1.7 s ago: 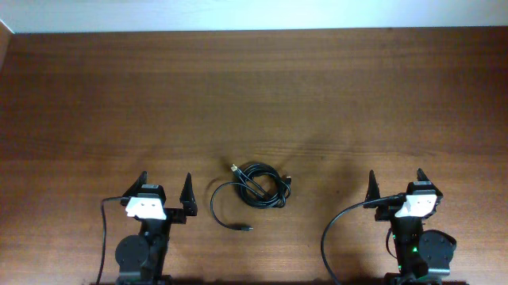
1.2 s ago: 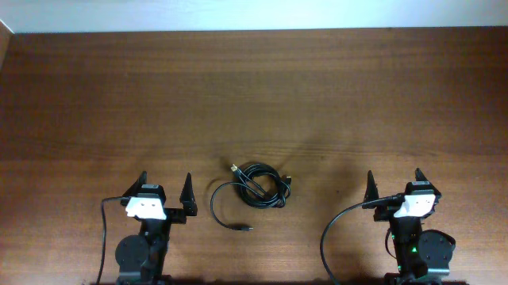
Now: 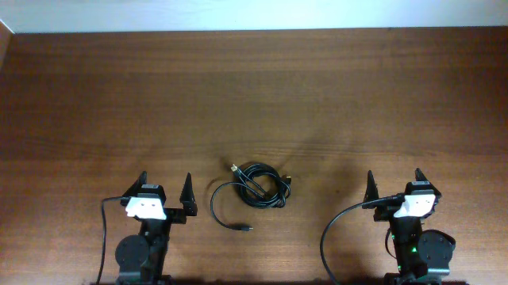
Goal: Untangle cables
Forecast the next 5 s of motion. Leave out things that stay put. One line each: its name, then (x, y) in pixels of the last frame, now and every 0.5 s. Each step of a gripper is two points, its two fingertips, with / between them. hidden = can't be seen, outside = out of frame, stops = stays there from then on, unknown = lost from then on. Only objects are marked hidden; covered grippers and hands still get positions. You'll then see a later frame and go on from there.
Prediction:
robot's left gripper: (147, 172)/(188, 175) (147, 172)/(188, 175) (147, 172)/(188, 175) (141, 174)/(182, 173) (159, 164)/(201, 177) (203, 150)/(231, 171) (204, 154)/(231, 167) (223, 181)/(259, 182) (261, 183)/(296, 182) (276, 182)/(294, 176) (279, 180)/(290, 176)

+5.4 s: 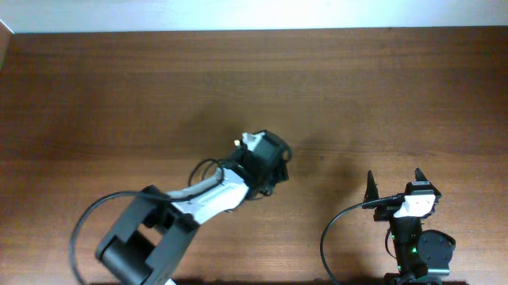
black cable 1: (248, 177) (246, 184) (244, 190) (243, 190) (244, 181) (244, 178) (242, 182) (264, 187) (304, 191) (317, 189) (318, 193)
black cable 2: (259, 166) (254, 178) (251, 188) (251, 187) (251, 177) (250, 173) (247, 178) (271, 183) (310, 187) (324, 186) (325, 190)
black cable 3: (263, 172) (258, 183) (254, 192) (254, 190) (255, 180) (254, 176) (251, 181) (274, 186) (313, 191) (327, 189) (328, 194)
robot's left gripper: (277, 169)/(279, 169) (254, 159)/(257, 159) (239, 172)/(272, 163) (224, 194)/(247, 188) (233, 191)/(233, 191) (221, 184)/(221, 183) (219, 186)/(220, 185) (233, 185)/(234, 185) (287, 190)/(287, 190) (305, 185)/(306, 186) (307, 195)/(307, 196)
robot's right gripper: (370, 171)/(414, 169) (370, 171)/(414, 169) (370, 171)/(414, 169) (371, 171)/(414, 169) (370, 171)/(414, 169) (370, 171)/(414, 169) (346, 181)/(375, 172) (322, 227)/(322, 215) (333, 203)/(327, 205) (333, 198)/(332, 199) (332, 199)/(332, 199)

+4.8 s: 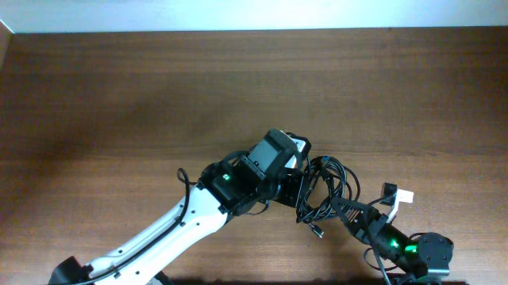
black cable 1: (319, 191) (317, 197) (302, 172) (262, 158) (252, 168) (249, 179) (249, 179) (251, 166) (248, 168) (244, 167) (249, 166)
black cable 2: (325, 188) (324, 195) (308, 170) (266, 155) (261, 164) (275, 168) (279, 165) (258, 161) (251, 166) (248, 166) (252, 165)
black cable 3: (329, 191) (327, 198) (311, 173) (269, 159) (265, 167) (281, 174) (287, 173) (277, 173) (280, 173) (266, 169) (264, 168)
robot's left gripper: (307, 187)/(308, 188) (312, 204)/(313, 204) (299, 178)/(300, 179) (248, 160)/(248, 160) (255, 163)/(255, 162) (267, 165)/(268, 165) (273, 168)/(273, 168) (231, 148)/(232, 148) (225, 163)/(225, 163) (239, 168)/(239, 168) (227, 155)/(227, 155)
robot's right gripper: (332, 199)/(332, 199) (336, 193)/(336, 194) (338, 172)/(339, 173) (339, 181)/(352, 185) (324, 205)/(341, 205) (314, 192)/(328, 184) (290, 177)/(291, 176) (296, 186)/(297, 186) (314, 172)/(317, 171) (316, 153)/(323, 153) (333, 130)/(344, 133)

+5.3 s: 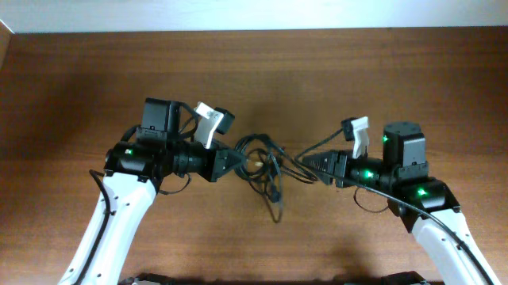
black cable 1: (260, 168) (270, 166) (263, 157) (252, 168) (241, 184) (246, 184) (244, 175) (219, 133) (193, 90) (127, 75) (110, 86)
black cable 2: (263, 165) (274, 166) (266, 160) (259, 160) (254, 162) (255, 163) (255, 163) (252, 165) (249, 166) (245, 167) (241, 168)
black cable 3: (276, 169) (284, 169) (287, 158) (293, 162) (300, 171) (300, 168) (299, 166) (295, 165) (292, 163) (287, 165) (283, 168)
robot's left gripper: (245, 159)/(245, 159) (258, 158)/(258, 158) (243, 153)/(243, 153) (218, 146)/(220, 146) (194, 153)/(218, 144) (220, 156)/(247, 154) (251, 162)/(251, 162) (254, 111)/(254, 111) (161, 53)/(161, 53) (36, 37)/(36, 37) (88, 29)/(88, 29)
robot's right gripper: (303, 162)/(315, 161) (298, 177)/(309, 169) (315, 133)/(316, 133) (335, 148)/(335, 148) (333, 152)/(347, 151) (336, 184)/(372, 177) (350, 224)/(389, 218) (325, 197)/(356, 197) (310, 208)/(338, 217) (307, 214)/(337, 229) (308, 216)/(339, 231)

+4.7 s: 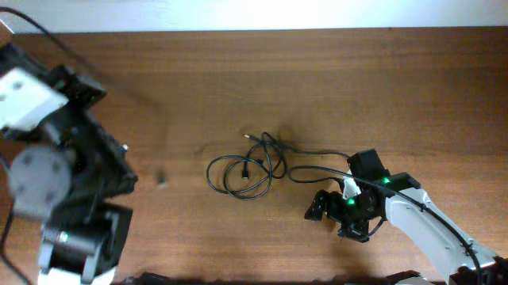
black cable 1: (83, 83) (127, 87) (137, 103) (147, 119) (146, 127) (104, 106) (61, 84) (40, 77) (52, 92) (62, 105) (62, 105)
robot's left gripper: (20, 45)/(20, 45) (66, 44)/(66, 44) (79, 68)/(79, 68) (122, 117)/(123, 116) (125, 118)/(136, 111) (146, 114)/(153, 111) (115, 103)/(116, 103) outside (69, 124)/(72, 122) (16, 102)/(47, 73) (120, 86)/(143, 60)

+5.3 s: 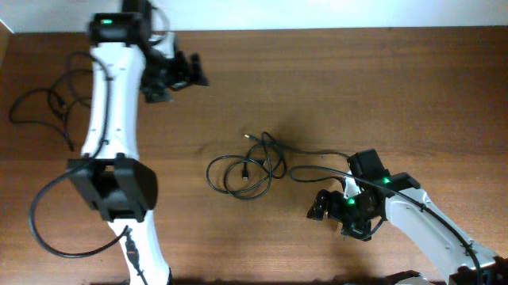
black cable 2: (241, 168) (241, 168) (241, 168) (241, 168) (241, 168) (232, 172) (222, 176) (208, 163) (187, 121) (172, 89) (179, 90)
robot's left gripper: (176, 97)/(211, 84) (213, 105)/(253, 106) (210, 118)/(250, 119) (178, 166)/(221, 164) (207, 193)/(228, 160) (242, 167)/(242, 167) (228, 150)/(228, 150) (210, 160)/(210, 160) (150, 58)/(150, 58) (177, 57)/(177, 57) (151, 85)/(178, 70)
robot's right gripper: (309, 216)/(341, 231) (309, 216)/(341, 231) (309, 216)/(340, 231) (309, 216)/(341, 231) (309, 216)/(341, 231) (309, 216)/(341, 231) (309, 215)/(340, 229) (291, 204)/(316, 210) (303, 200)/(334, 204) stops

